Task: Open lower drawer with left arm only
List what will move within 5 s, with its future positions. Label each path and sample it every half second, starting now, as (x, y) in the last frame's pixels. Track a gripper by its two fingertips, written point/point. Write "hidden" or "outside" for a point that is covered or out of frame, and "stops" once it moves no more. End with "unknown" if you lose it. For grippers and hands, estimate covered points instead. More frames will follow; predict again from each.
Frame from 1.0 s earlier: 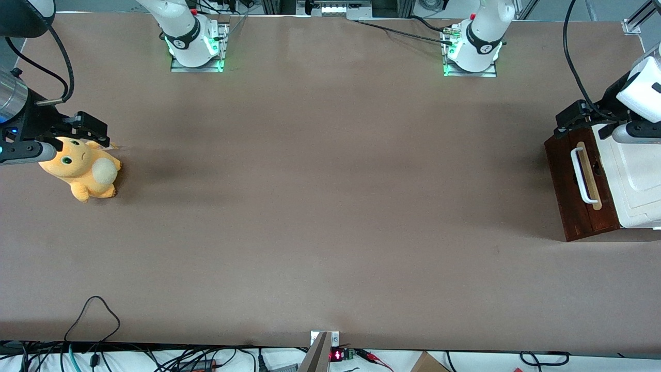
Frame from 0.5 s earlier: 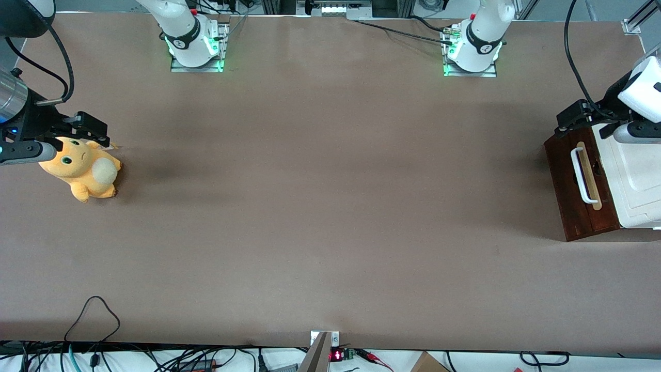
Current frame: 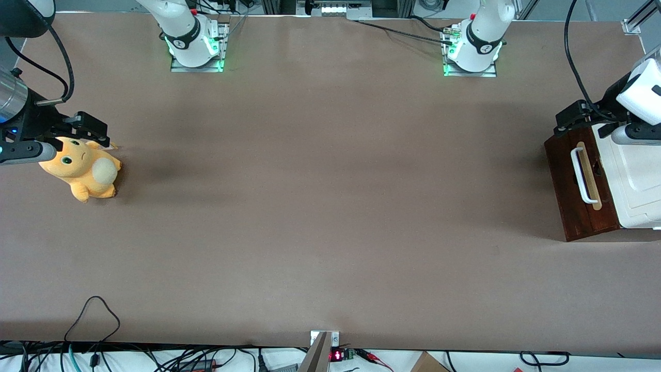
gripper: (556, 134)/(598, 135) (554, 131)/(595, 132) (568, 133)/(615, 133) (570, 142)/(619, 139) (553, 155)/(588, 145) (558, 163)/(585, 154) (564, 171)/(588, 164) (579, 173)/(599, 167) (584, 174)/(595, 171) stops

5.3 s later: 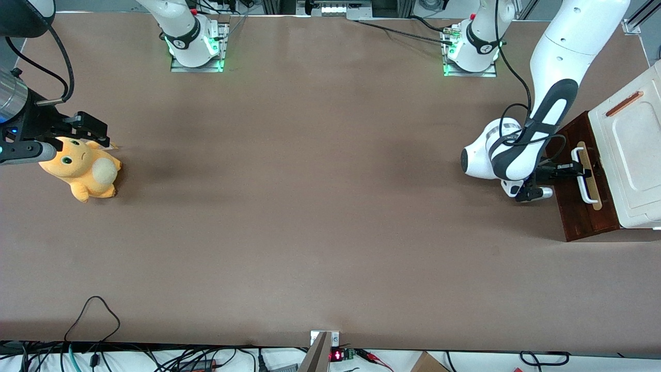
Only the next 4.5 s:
dark wooden drawer with white handle: (593, 177) (591, 177) (584, 176) (576, 176) stops
gripper: (586, 175)/(591, 174) (585, 176)/(590, 175) (574, 178)/(579, 176) (556, 179)/(561, 178) (556, 179)/(560, 178) (548, 182)/(554, 181) (520, 187)/(544, 183) (508, 178)/(547, 173) (522, 153)/(563, 149) (550, 140)/(591, 141)

